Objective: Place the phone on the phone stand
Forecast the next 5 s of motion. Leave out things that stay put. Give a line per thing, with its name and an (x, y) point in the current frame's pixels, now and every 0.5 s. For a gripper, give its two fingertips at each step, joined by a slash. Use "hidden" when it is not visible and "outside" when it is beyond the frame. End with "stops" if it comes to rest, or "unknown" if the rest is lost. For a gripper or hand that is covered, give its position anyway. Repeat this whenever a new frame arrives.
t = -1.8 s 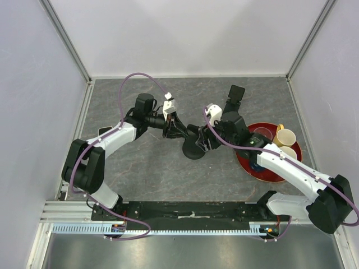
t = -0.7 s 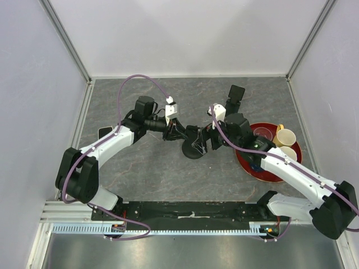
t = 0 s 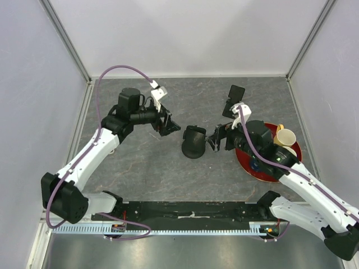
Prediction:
black round-base phone stand: (194, 142) (192, 138) (190, 135) (191, 135) (192, 134) (192, 134) (190, 134) (179, 129) (130, 105) (120, 91) (109, 83)
robot's left gripper: (172, 115)/(180, 127) (181, 126)/(197, 136) (184, 129)/(204, 136) (187, 127)/(208, 134) (187, 127)/(207, 133) (187, 127)/(206, 133) (188, 126)/(205, 131) (177, 120)/(194, 126) (124, 91)/(141, 93) (111, 71)/(126, 72) (99, 62)/(114, 62)
robot's right gripper: (207, 137)/(224, 131) (220, 131)/(239, 127) (223, 129)/(243, 126) (226, 129)/(245, 126) (227, 129)/(246, 126) (227, 130)/(247, 127) (227, 130)/(247, 127) (225, 131)/(245, 128) (219, 131)/(238, 127) (210, 133)/(228, 129) (206, 129)/(225, 125)

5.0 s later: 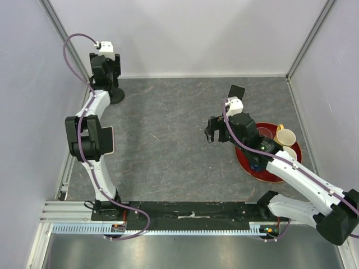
black round-base phone stand: (109, 82) (104, 82) (100, 82) stops
black folding phone stand: (233, 101) (233, 101) (233, 101) (233, 101) (233, 101) (233, 101) (232, 102) (225, 107) (201, 125) (184, 136) (183, 136)
robot's left gripper: (98, 62)/(113, 62) (86, 63)/(101, 63) (85, 61)/(102, 61) (81, 71)/(96, 64) (150, 101)/(161, 100) (151, 101)/(161, 100) (152, 104)/(160, 102) (152, 104)/(160, 102) (149, 106)/(158, 103) (149, 107)/(161, 103) (171, 118)/(187, 121)
robot's right gripper: (206, 129)/(224, 125) (203, 128)/(221, 124) (202, 128)/(220, 124) (201, 127)/(218, 123) (229, 111)/(245, 115) (230, 95)/(247, 98) (230, 91)/(246, 95) (223, 96)/(236, 99) (180, 122)/(194, 123) (174, 126)/(192, 127) (218, 116)/(237, 120)

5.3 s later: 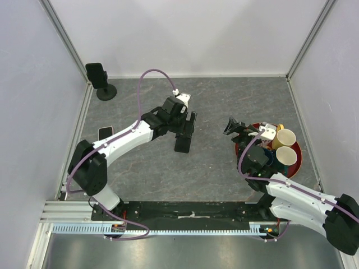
black folding phone stand: (183, 136) (183, 136) (186, 136) (186, 136) (186, 136) (166, 123) (146, 109) (133, 91) (129, 87) (127, 89) (127, 90)
robot's left gripper: (176, 125)/(192, 130) (173, 125)/(190, 129) (175, 123)/(192, 126) (175, 127)/(193, 128) (174, 127)/(191, 125) (176, 127)/(190, 125) (152, 109)/(166, 109) (124, 79)/(137, 79) (121, 77)/(133, 77) (120, 81)/(132, 81) (119, 84)/(134, 82)

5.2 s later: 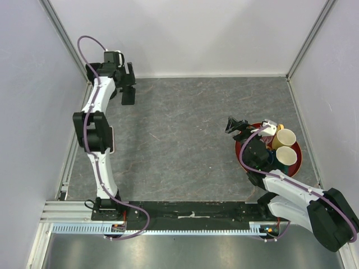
phone in pale case: (106, 140) (106, 140) (106, 140) (113, 141) (126, 143) (131, 143) (131, 143) (132, 144) (133, 145) (138, 145) (150, 146)
robot's left gripper: (117, 86)/(133, 83) (94, 121)/(112, 113) (93, 145)/(105, 134) (101, 139)/(110, 127) (122, 142)/(136, 132) (125, 140)/(142, 140) (123, 140)/(139, 143) (124, 142)/(140, 145) (128, 143)/(142, 145) (133, 143)/(146, 146) (145, 143)/(158, 145)
robot's right gripper: (231, 117)/(246, 123) (228, 118)/(243, 123) (229, 118)/(243, 123) (230, 118)/(244, 123) (228, 119)/(243, 124) (228, 119)/(242, 124) (227, 118)/(241, 123) (227, 118)/(241, 123) (227, 119)/(241, 124) (208, 117)/(223, 119) (178, 131)/(190, 129)

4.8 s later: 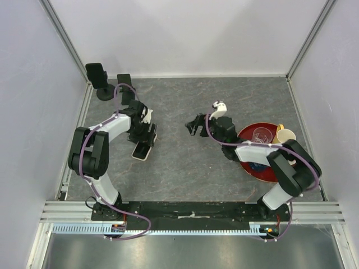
phone in pale case: (144, 146) (152, 145) (156, 144) (161, 145) (169, 142) (183, 134) (192, 126) (190, 123) (185, 128) (187, 136) (192, 143)
robot's left gripper: (140, 143)/(152, 146) (147, 142)/(160, 145) (152, 139)/(165, 143) (155, 140)/(167, 145) (158, 136)/(169, 141) (159, 124)/(169, 127) (170, 127)/(175, 129) (172, 130)/(177, 131) (177, 132)/(177, 133) (178, 138)/(178, 139) (182, 144)/(183, 145)
robot's right gripper: (187, 124)/(201, 123) (172, 137)/(183, 136) (169, 135)/(176, 139) (167, 135)/(171, 137) (173, 135)/(173, 135) (195, 133)/(195, 133) (202, 124)/(202, 124) (200, 121)/(200, 121) (195, 124)/(195, 124) (190, 126)/(202, 119) (194, 152)/(203, 138)

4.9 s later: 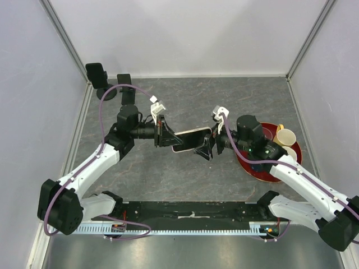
phone in pale case: (192, 140) (190, 157) (189, 161) (188, 160) (190, 147) (188, 139) (178, 140) (176, 140) (176, 139) (175, 138) (161, 125)
robot's left gripper: (182, 140)/(183, 141) (182, 156)/(182, 157) (180, 160)/(181, 161) (180, 157)/(180, 158) (159, 129)/(170, 131) (167, 132)/(177, 129) (167, 131)/(181, 129) (166, 128)/(180, 127) (166, 126)/(180, 126) (169, 126)/(181, 127) (157, 116)/(171, 118)
robot's right gripper: (194, 150)/(203, 136) (195, 153)/(198, 142) (191, 162)/(193, 154) (190, 162)/(190, 162) (193, 145)/(193, 145) (188, 140)/(189, 139) (176, 142)/(177, 141) (175, 141)/(176, 140) (175, 140)/(176, 139) (174, 140)/(175, 139) (165, 131)/(180, 122)

